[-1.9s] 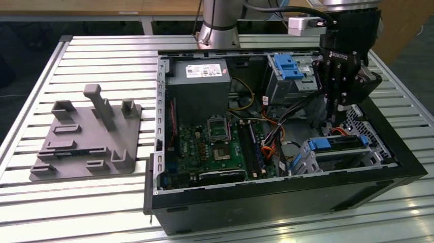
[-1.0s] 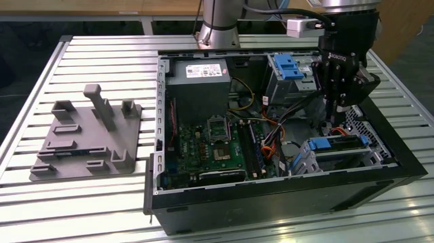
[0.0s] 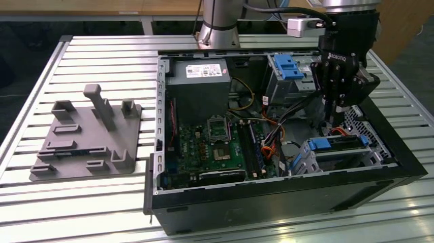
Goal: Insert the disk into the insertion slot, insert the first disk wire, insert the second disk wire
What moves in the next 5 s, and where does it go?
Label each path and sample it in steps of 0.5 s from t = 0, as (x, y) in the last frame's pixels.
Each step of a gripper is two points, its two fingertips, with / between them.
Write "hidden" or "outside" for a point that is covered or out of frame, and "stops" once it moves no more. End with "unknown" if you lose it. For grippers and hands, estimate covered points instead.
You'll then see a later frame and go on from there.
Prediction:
gripper: (329, 121)/(335, 125) (329, 121)/(336, 125) (329, 121)/(335, 125) (329, 122)/(335, 126) (329, 122)/(335, 126) (330, 123)/(334, 126) (330, 123)/(334, 126) (332, 124)/(335, 126) (336, 124)/(340, 127) (337, 126)/(341, 128) (337, 128)/(341, 131)

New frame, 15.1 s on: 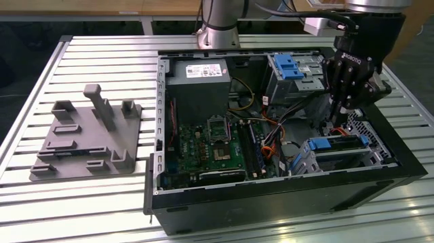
gripper: (333, 121)/(337, 124) (333, 121)/(337, 125) (333, 121)/(337, 125) (332, 122)/(336, 126) (332, 123)/(336, 126) (332, 123)/(336, 127) (332, 124)/(336, 127) (333, 125)/(334, 126) (335, 126)/(337, 127) (339, 127)/(341, 129) (341, 130)/(343, 132)

